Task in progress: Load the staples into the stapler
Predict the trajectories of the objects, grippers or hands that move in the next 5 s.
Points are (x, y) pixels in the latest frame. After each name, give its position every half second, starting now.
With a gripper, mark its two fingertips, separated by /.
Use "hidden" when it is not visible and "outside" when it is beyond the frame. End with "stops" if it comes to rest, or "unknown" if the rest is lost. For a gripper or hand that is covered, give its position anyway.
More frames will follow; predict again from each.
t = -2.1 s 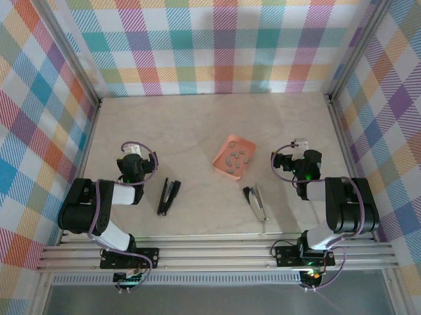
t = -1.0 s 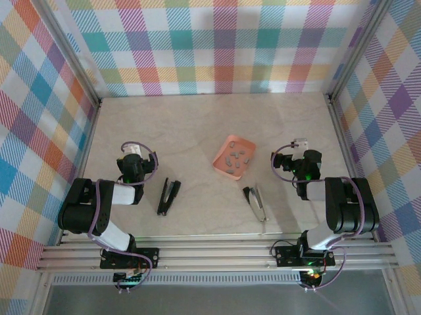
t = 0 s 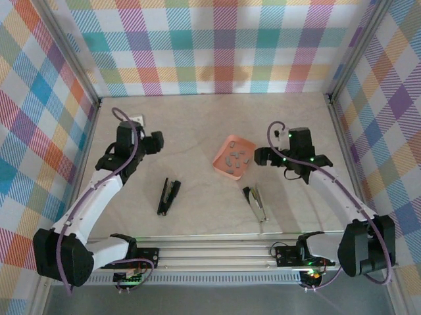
black stapler: (168, 196) (168, 196) (168, 196) (170, 196) (189, 189) (207, 182) (210, 185) (210, 186) (214, 184) (221, 180) (220, 180)
robot's left gripper: (139, 138)/(158, 135) (154, 184)/(173, 186) (160, 194)/(178, 195) (166, 197)/(174, 198) (194, 176)/(199, 180) (210, 182)/(210, 190) (211, 187)/(210, 195) (211, 188)/(210, 196) (210, 181)/(210, 197) (195, 161)/(207, 181) (207, 169)/(215, 184)
robot's right gripper: (258, 154)/(279, 153) (252, 173)/(271, 176) (250, 173)/(269, 177) (249, 172)/(267, 175) (238, 166)/(251, 159) (219, 184)/(222, 166) (216, 189)/(215, 169) (211, 186)/(210, 170) (212, 183)/(212, 177) (222, 170)/(227, 170) (218, 169)/(223, 171)

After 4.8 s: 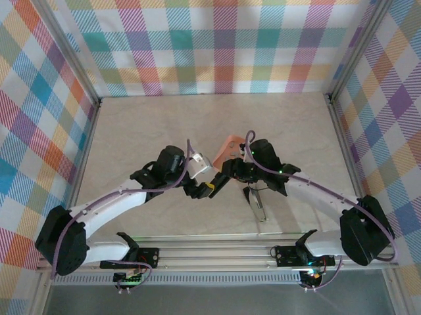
black stapler: (221, 180) (217, 179) (216, 177) (214, 178) (214, 181) (214, 179) (215, 174) stops
robot's left gripper: (204, 169)/(213, 186) (211, 168)/(218, 181) (215, 173)/(217, 177) (214, 171)/(216, 175) (211, 176)/(213, 181) (213, 176)/(215, 181) (213, 178)/(214, 182) (210, 163)/(212, 169) stops
robot's right gripper: (221, 170)/(226, 172) (215, 167)/(220, 170) (215, 166)/(219, 169) (218, 163)/(228, 166) (229, 163)/(236, 166) (227, 171)/(233, 175) (229, 178)/(233, 181) (234, 190)/(240, 194) (231, 166)/(237, 168) (223, 169)/(227, 171) (223, 169)/(223, 169)

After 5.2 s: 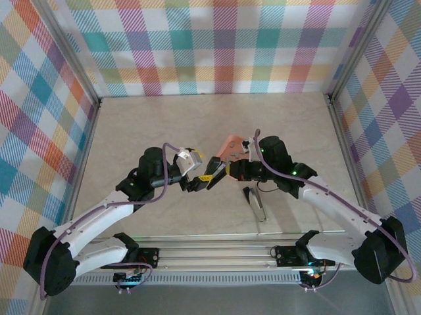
black stapler: (216, 172) (217, 179) (219, 180) (215, 178) (211, 176) (207, 173) (199, 171) (202, 171) (206, 172) (209, 172) (233, 165)
robot's left gripper: (203, 157)/(212, 176) (208, 161)/(214, 177) (214, 172)/(214, 175) (203, 168)/(205, 172) (196, 166)/(198, 170) (194, 160)/(196, 164) (193, 156)/(195, 161) (195, 155)/(197, 160) (198, 158)/(200, 163) (202, 159)/(203, 164) (194, 139)/(205, 161)
robot's right gripper: (227, 170)/(227, 170) (226, 175)/(226, 175) (226, 176)/(226, 176) (238, 175)/(238, 175) (234, 176)/(234, 176) (234, 177)/(238, 179) (235, 176)/(241, 177) (226, 169)/(231, 164) (215, 182)/(218, 167) (211, 185)/(211, 176) (216, 170)/(217, 169)

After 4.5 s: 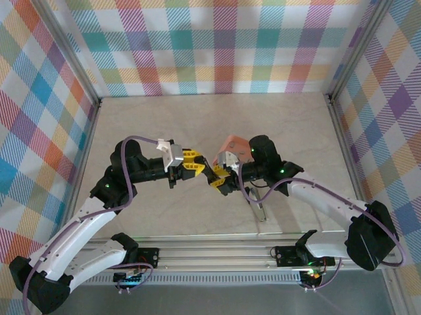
black stapler: (209, 172) (234, 165) (260, 158) (276, 161) (277, 167) (273, 168) stops
pink tray of staples: (234, 157) (234, 157) (234, 157) (234, 157) (234, 157) (234, 157) (233, 158) (228, 159) (205, 169) (192, 169) (191, 169)
robot's left gripper: (202, 159)/(203, 164) (194, 140)/(205, 161) (200, 142)/(216, 154) (209, 144)/(226, 147) (217, 149)/(230, 150) (220, 150)/(227, 151) (221, 152)/(223, 152) (215, 156)/(215, 156) (191, 165)/(191, 165) (177, 167)/(178, 167) (168, 159)/(182, 158)
robot's right gripper: (211, 185)/(211, 176) (216, 171)/(216, 169) (256, 148)/(258, 147) (276, 162)/(278, 162) (275, 166)/(278, 166) (269, 162)/(278, 162) (267, 156)/(278, 156) (267, 153)/(278, 154) (257, 156)/(268, 156) (247, 162)/(259, 162) (252, 188)/(269, 187)

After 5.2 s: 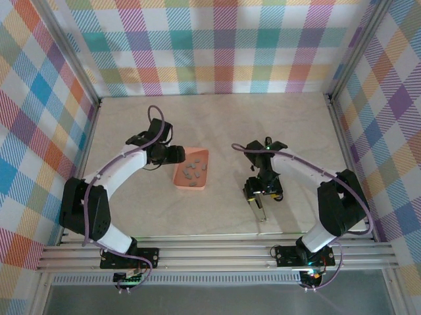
white stapler with black tip: (255, 203) (255, 203) (247, 189) (232, 165) (224, 153) (223, 150) (222, 151) (220, 156) (219, 162) (218, 164) (221, 166)
robot's left gripper: (166, 158)/(180, 157) (164, 160)/(178, 158) (169, 159)/(182, 157) (209, 160)/(219, 167) (214, 160)/(220, 166) (218, 161)/(220, 163) (210, 157)/(211, 160) (210, 162)/(210, 166) (209, 168)/(209, 172) stops
robot's right gripper: (252, 198)/(270, 196) (247, 204)/(264, 200) (247, 196)/(254, 195) (222, 155)/(228, 155) (217, 147)/(222, 148) (217, 146)/(225, 147) (231, 153)/(244, 141) (238, 171)/(245, 153) (233, 173)/(236, 155) (227, 167)/(228, 153) (227, 165)/(228, 156)

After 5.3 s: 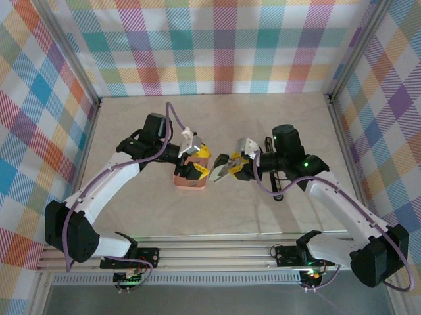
white stapler with black tip: (224, 167) (220, 172) (217, 176) (216, 176) (211, 173) (207, 173) (208, 172) (210, 173) (208, 171) (207, 168) (206, 167)
robot's left gripper: (210, 156)/(209, 171) (216, 159)/(214, 174) (217, 165)/(215, 177) (218, 167)/(216, 176) (214, 166)/(214, 173) (210, 165)/(210, 171) (211, 164)/(211, 171) (209, 161)/(210, 167) (207, 156)/(208, 162) (208, 149)/(209, 156) (208, 145)/(210, 152)
robot's right gripper: (229, 170)/(230, 161) (222, 178)/(222, 169) (222, 178)/(222, 169) (221, 177)/(222, 168) (221, 175)/(228, 160) (220, 168)/(230, 167) (218, 168)/(225, 169) (233, 174)/(238, 177) (233, 176)/(239, 180) (233, 176)/(242, 180) (228, 174)/(237, 165)

